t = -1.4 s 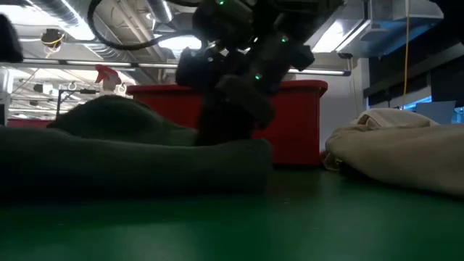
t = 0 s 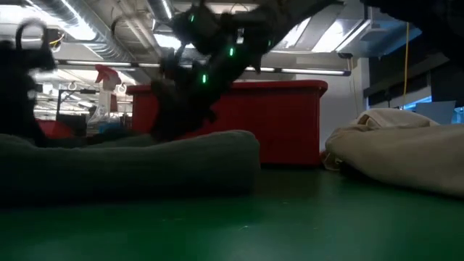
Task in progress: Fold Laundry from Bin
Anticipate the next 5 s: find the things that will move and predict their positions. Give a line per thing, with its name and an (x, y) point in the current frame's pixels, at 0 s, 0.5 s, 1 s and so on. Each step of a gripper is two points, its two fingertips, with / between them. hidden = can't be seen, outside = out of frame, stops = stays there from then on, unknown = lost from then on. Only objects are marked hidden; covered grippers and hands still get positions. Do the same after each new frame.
left gripper: (52, 154)/(40, 155) (47, 126)/(37, 128) (41, 98)/(34, 102) (36, 82)/(30, 86) (32, 83)/(26, 87) (28, 83)/(21, 88) (66, 84)/(59, 92) (87, 99)/(79, 106) (91, 134)/(81, 141) (72, 165)/(64, 167) (72, 166)/(64, 167)
right gripper: (149, 144)/(160, 146) (137, 124)/(158, 127) (126, 105)/(157, 107) (134, 89)/(165, 95) (169, 81)/(189, 92) (205, 73)/(212, 89) (203, 90)/(220, 112) (193, 123)/(228, 143) (169, 144)/(222, 162) (154, 144)/(199, 164) (141, 144)/(178, 162)

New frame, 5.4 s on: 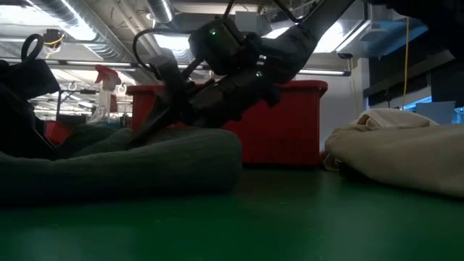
dark green folded garment: (112, 165) (146, 153) (180, 142) (201, 99) (215, 74) (233, 86) (250, 98) hidden hidden hidden hidden
left gripper: (72, 167)/(64, 168) (60, 142)/(52, 144) (47, 117)/(40, 121) (53, 104)/(48, 109) (59, 102)/(53, 108) (62, 103)/(57, 108) (66, 104)/(60, 109) stops
right gripper: (126, 146)/(149, 158) (161, 122)/(178, 130) (196, 98)/(207, 101) (216, 42)/(227, 45) (225, 25)/(236, 27) (236, 50)/(246, 53) (247, 75)/(256, 78) (266, 102)/(277, 105) (267, 100)/(286, 103) (270, 82)/(286, 81) (248, 105)/(262, 109)

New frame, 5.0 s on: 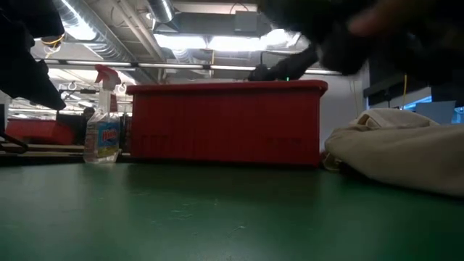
khaki folded garment: (431, 157) (431, 157) (431, 157) (431, 157) (431, 157) (405, 156) (340, 153) (266, 148) (207, 145) stops
dark navy folded garment: hidden hidden hidden hidden hidden (431, 197) (372, 193) (298, 187) (239, 183) stops
left gripper: (65, 106)/(59, 110) (65, 106)/(59, 110) (75, 98)/(70, 104) (118, 64)/(117, 83) (150, 82)/(146, 101) (154, 91)/(150, 111) (170, 90)/(164, 109) (191, 89)/(182, 106) (206, 92)/(194, 106) (198, 111)/(183, 124) (190, 130)/(173, 142)
right gripper: (248, 105)/(262, 109) (250, 96)/(264, 99) (258, 40)/(272, 41) outside outside (388, 120)/(402, 141) (368, 107)/(380, 127) (343, 92)/(351, 109) (321, 83)/(327, 100) (308, 103)/(322, 125) (296, 123)/(316, 151)

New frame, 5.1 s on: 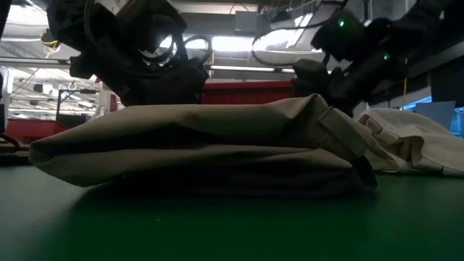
khaki folded garment: (209, 142) (210, 141) (209, 142) (205, 144) (219, 138) (233, 133) (242, 118) (237, 67) (250, 50) (251, 80) hidden
dark navy folded garment: (242, 181) (242, 181) (241, 181) (236, 181) (248, 176) (259, 171) (268, 157) (264, 108) (264, 68) hidden hidden
left gripper: (188, 134)/(170, 145) (188, 134)/(170, 145) (188, 134)/(170, 145) (187, 136)/(170, 146) (180, 108)/(168, 119) (173, 80)/(165, 92) (167, 55)/(162, 68) (165, 44)/(160, 59) (163, 41)/(161, 58) (166, 41)/(163, 57) (167, 41)/(164, 57)
right gripper: (294, 127)/(315, 156) (290, 138)/(308, 167) (285, 139)/(299, 165) (265, 139)/(274, 156) (259, 128)/(268, 142) (253, 117)/(262, 127) (245, 95)/(255, 102) (240, 35)/(250, 42) (255, 31)/(265, 38) (251, 60)/(264, 69) (256, 90)/(267, 97)

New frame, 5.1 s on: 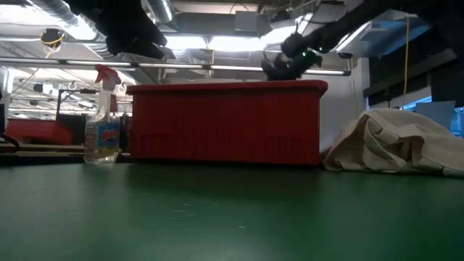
left gripper: (167, 41)/(164, 57) (167, 41)/(164, 57) (167, 41)/(164, 57) (167, 41)/(164, 57) (167, 41)/(164, 56) (168, 39)/(165, 54) (160, 27)/(156, 37) (137, 32)/(135, 38) (129, 35)/(127, 41) (130, 49)/(128, 55) (126, 47)/(124, 53)
right gripper: (257, 96)/(268, 103) (267, 103)/(286, 107) (270, 88)/(286, 93) (262, 76)/(275, 81) (258, 101)/(272, 104) (253, 80)/(265, 83) (234, 30)/(241, 36) (240, 19)/(244, 23) (272, 25)/(275, 31) (313, 47)/(317, 53) (345, 67)/(348, 73)

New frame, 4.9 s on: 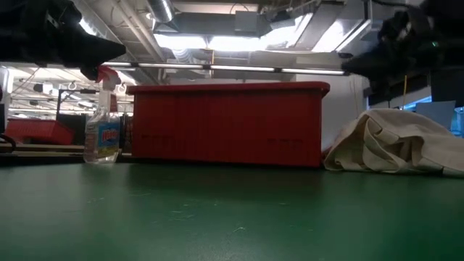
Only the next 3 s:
left gripper: (126, 47)/(124, 53) (124, 50)/(122, 56) (126, 67)/(124, 73) (127, 62)/(125, 68) stops
right gripper: (341, 65)/(344, 70) (359, 76)/(362, 82) (358, 80)/(360, 86) stops

